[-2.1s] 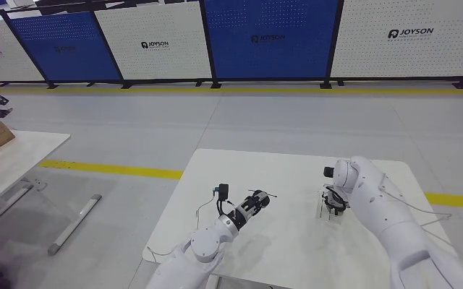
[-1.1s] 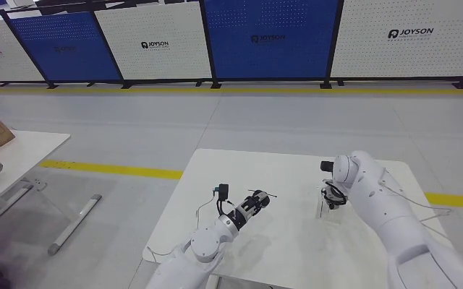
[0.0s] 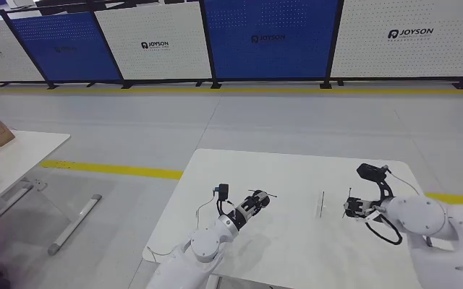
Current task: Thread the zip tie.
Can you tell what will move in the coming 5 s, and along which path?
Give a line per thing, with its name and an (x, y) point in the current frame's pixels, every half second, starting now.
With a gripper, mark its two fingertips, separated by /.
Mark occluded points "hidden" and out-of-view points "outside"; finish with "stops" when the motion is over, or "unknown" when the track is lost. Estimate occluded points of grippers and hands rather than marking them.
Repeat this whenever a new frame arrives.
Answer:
black zip tie: (347, 202) (331, 200) (312, 200) (310, 196) (309, 191) (304, 191) (304, 191) (304, 191) (304, 188) (301, 185) (295, 189)
robot's right gripper: (343, 206)/(344, 206) (331, 206)/(332, 206) (302, 202)/(302, 202) (302, 202)/(302, 202) (304, 190)/(304, 191) (296, 191)/(296, 192) (296, 191)/(296, 192) (296, 191)/(296, 192) (300, 187)/(300, 187) (297, 183)/(297, 183) (290, 187)/(290, 187)

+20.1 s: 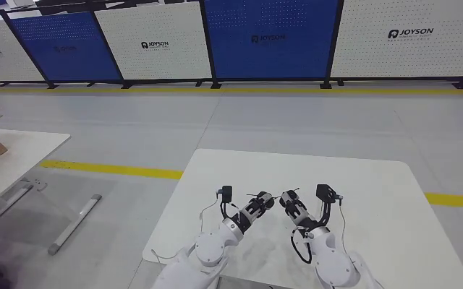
black zip tie: (261, 196) (261, 197) (261, 196) (262, 196) (262, 196) (262, 195) (265, 193) (264, 194) (262, 191) (257, 187) (254, 184)
black zip tie: (286, 194) (282, 195) (282, 194) (283, 194) (283, 195) (283, 195) (284, 195) (284, 195) (281, 189) (276, 183) (272, 179)
robot's left gripper: (271, 192)/(271, 192) (271, 192)/(272, 192) (271, 192)/(271, 192) (271, 192)/(272, 192) (273, 192)/(273, 192) (273, 193)/(274, 192) (269, 193)/(272, 189) (270, 191)/(270, 191) (263, 182)/(263, 182) (260, 180)/(260, 180) (259, 180)/(259, 179)
robot's right gripper: (281, 192)/(281, 192) (278, 194)/(278, 194) (275, 188)/(288, 197) (281, 189)/(286, 193) (281, 192)/(281, 192) (284, 190)/(284, 190) (286, 191)/(286, 191) (286, 191)/(286, 191) (281, 194)/(299, 204) (279, 199)/(307, 208) (271, 204)/(302, 205)

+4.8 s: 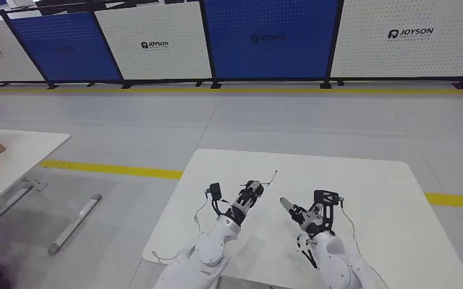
black zip tie: (255, 184) (252, 184) (255, 184) (257, 186) (259, 188) (262, 190) stops
black zip tie: (273, 179) (270, 178) (273, 178) (275, 181) (278, 184) (280, 187) (282, 190) (283, 189) (282, 191) stops
robot's left gripper: (259, 179)/(259, 179) (257, 178)/(257, 178) (259, 179)/(259, 179) (263, 182)/(263, 182) (263, 183)/(263, 183) (266, 185)/(266, 185) stops
robot's right gripper: (279, 199)/(310, 204) (272, 200)/(306, 199) (271, 199)/(308, 194) (272, 200)/(308, 190) (270, 197)/(289, 191) (269, 197)/(286, 191) (273, 195)/(282, 191) (270, 196)/(281, 192) (272, 195)/(278, 193) (274, 195)/(274, 195) (273, 196)/(273, 196)

